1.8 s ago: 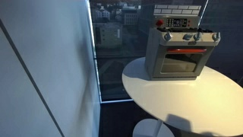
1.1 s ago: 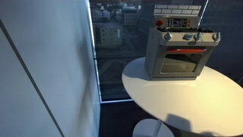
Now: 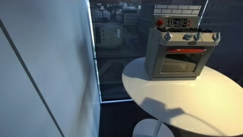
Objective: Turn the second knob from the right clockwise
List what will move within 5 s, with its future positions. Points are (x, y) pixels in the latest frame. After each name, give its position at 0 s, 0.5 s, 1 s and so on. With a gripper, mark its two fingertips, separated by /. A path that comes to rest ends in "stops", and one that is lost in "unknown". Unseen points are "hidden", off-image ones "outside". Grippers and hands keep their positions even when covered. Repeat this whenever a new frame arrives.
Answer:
gripper: outside outside/(234, 26) outside/(227, 29) outside/(225, 28) (232, 31)/(214, 29) (222, 33)/(206, 32) (215, 35)/(200, 33) (211, 36)/(197, 34) (209, 36)/(197, 34) (207, 36)/(197, 34) (206, 36)/(198, 35)

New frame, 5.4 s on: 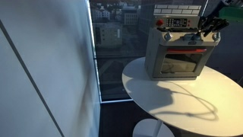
gripper: (204, 36)/(198, 35) (201, 36)/(198, 35) (200, 35)/(198, 35) (200, 35)/(198, 35) (200, 35)/(198, 35) (200, 36)/(198, 35) (200, 36)/(199, 35) (204, 32)/(200, 29) (219, 24)/(209, 13) (235, 21)/(220, 10) outside/(237, 12)

